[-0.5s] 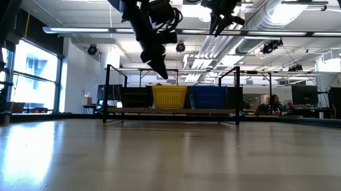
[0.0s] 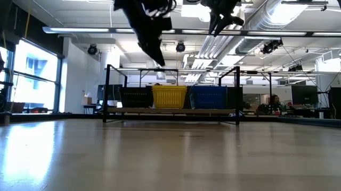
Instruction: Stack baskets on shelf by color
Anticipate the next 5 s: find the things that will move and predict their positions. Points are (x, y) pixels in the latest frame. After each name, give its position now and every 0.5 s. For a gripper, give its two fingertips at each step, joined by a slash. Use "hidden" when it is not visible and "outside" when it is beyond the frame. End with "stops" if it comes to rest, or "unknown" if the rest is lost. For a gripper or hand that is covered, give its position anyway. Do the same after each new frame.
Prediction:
robot's left gripper: (162, 66)/(163, 67) (150, 43)/(152, 40) (125, 39)/(124, 34) (100, 48)/(96, 43) (89, 68)/(84, 65) (92, 77)/(89, 74) stops
robot's right gripper: (210, 35)/(214, 37) (202, 28)/(205, 30) (186, 11)/(189, 15) outside/(184, 5) outside outside outside outside (247, 6)/(248, 12) (249, 34)/(249, 40) (255, 47)/(254, 53)

